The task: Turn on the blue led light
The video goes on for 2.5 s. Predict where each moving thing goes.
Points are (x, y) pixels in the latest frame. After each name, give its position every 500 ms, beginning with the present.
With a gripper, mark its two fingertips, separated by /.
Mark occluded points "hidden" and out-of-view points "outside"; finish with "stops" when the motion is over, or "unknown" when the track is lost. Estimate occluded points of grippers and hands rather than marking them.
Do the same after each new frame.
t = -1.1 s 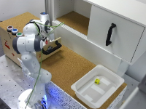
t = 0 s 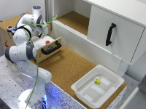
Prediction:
gripper: (43, 35)/(37, 32) (35, 29)/(27, 27) (27, 24)/(18, 22) (21, 21)/(12, 20) (18, 21)/(9, 20) (16, 22)/(10, 22)

